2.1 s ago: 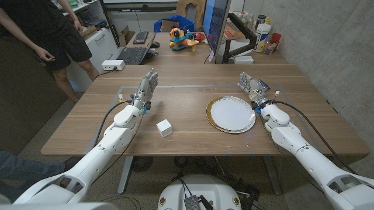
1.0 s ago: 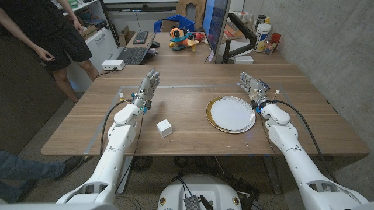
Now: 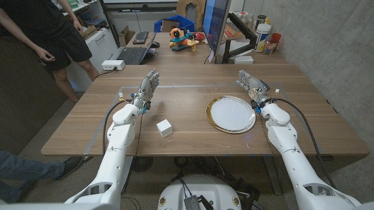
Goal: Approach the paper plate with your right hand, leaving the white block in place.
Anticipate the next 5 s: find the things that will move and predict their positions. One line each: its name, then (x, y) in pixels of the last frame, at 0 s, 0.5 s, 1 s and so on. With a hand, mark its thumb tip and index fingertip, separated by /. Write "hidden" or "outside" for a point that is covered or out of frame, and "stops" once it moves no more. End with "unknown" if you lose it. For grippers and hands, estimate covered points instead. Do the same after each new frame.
left robot hand: (150, 78)/(154, 69) (150, 77)/(154, 67) (149, 75)/(154, 66) (149, 74)/(154, 65) (149, 74)/(155, 64) (149, 72)/(155, 63) stops
right robot hand: (245, 78)/(242, 71) (244, 77)/(240, 70) (243, 76)/(238, 69) (241, 75)/(237, 68) (240, 73)/(235, 67) (237, 72)/(234, 66) (234, 71)/(232, 65) (231, 70)/(229, 65) (228, 70)/(227, 65) (225, 71)/(224, 65) (222, 73)/(222, 66)

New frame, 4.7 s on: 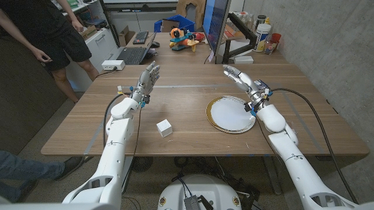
right robot hand: (224, 72)/(223, 65) (221, 73)/(221, 66) (219, 75)/(219, 67) (217, 77)/(217, 68) (216, 80)/(216, 71) (215, 83)/(215, 73) (215, 86)/(215, 76) (214, 89)/(215, 79) (213, 91)/(215, 81) (213, 94)/(215, 83) (213, 96)/(216, 85)

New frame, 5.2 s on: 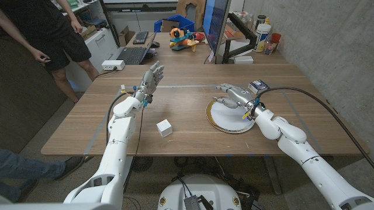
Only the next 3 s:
right robot hand: (213, 97)/(216, 86) (213, 100)/(216, 89) (213, 103)/(216, 92) (213, 104)/(216, 93) (213, 106)/(216, 95) stops

